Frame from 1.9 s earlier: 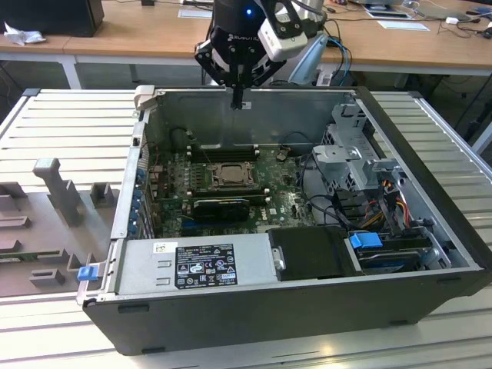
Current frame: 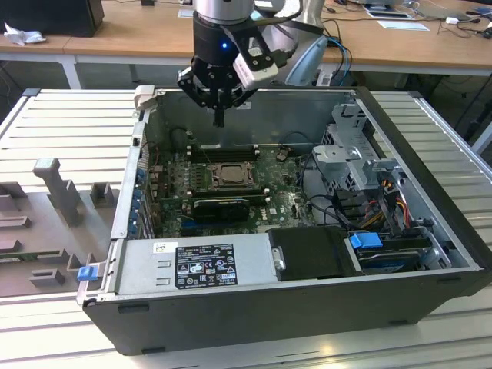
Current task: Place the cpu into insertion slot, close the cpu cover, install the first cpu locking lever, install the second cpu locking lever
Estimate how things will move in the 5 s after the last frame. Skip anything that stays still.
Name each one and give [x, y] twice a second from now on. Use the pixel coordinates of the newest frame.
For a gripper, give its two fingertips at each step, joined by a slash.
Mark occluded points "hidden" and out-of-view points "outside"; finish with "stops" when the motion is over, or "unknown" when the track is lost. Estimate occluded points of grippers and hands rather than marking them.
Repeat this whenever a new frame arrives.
metal cpu locking lever: [206, 155] [206, 155] [206, 155] [206, 155] [206, 155] [206, 155] [206, 155] [212, 156] [217, 156] [223, 157] [228, 157]
gripper: [219, 124]/[218, 124] [206, 129]/[206, 129] [199, 133]/[199, 133] [199, 136]/[199, 136] [196, 141]/[195, 141] [192, 145]/[191, 145] [192, 148]/[192, 148] [192, 147]/[192, 147] [194, 147]/[193, 147] [205, 147]/[205, 147] [221, 148]/[221, 148]

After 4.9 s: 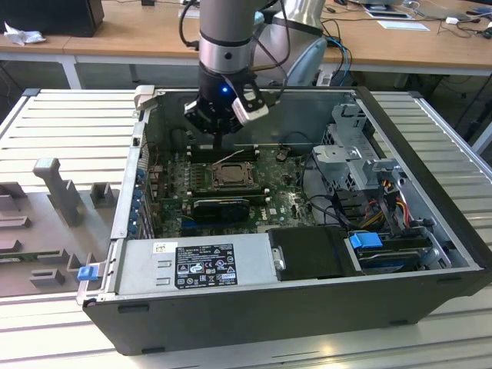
gripper: [219, 147]/[218, 147] [228, 147]/[228, 147] [231, 145]/[231, 145] [232, 148]/[231, 148] [232, 150]/[232, 150] [234, 153]/[233, 153] [236, 155]/[236, 155] [238, 157]/[237, 157] stops

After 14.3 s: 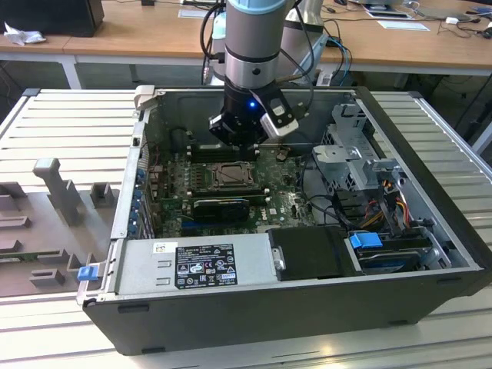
gripper: [242, 158]/[242, 158] [242, 159]/[242, 159] [242, 160]/[242, 160] [243, 161]/[242, 161] [243, 163]/[243, 163] [243, 163]/[243, 163] [243, 164]/[243, 164] [243, 168]/[243, 168] [241, 172]/[240, 172] [239, 177]/[239, 177] [227, 179]/[227, 179]

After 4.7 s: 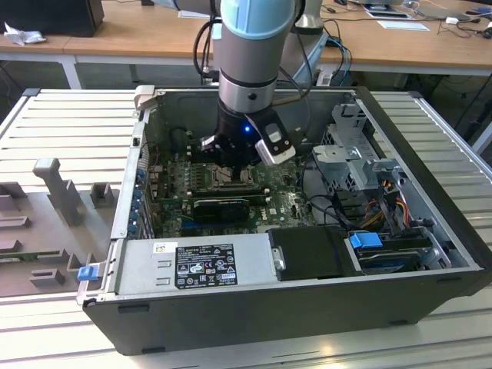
gripper: [236, 178]/[236, 178] [225, 180]/[225, 180] [225, 184]/[225, 184] [223, 186]/[222, 186] [216, 186]/[216, 186] [215, 187]/[215, 188] [213, 187]/[212, 187] [212, 188]/[212, 188] [212, 187]/[212, 187] [212, 181]/[212, 181] [212, 177]/[212, 177]

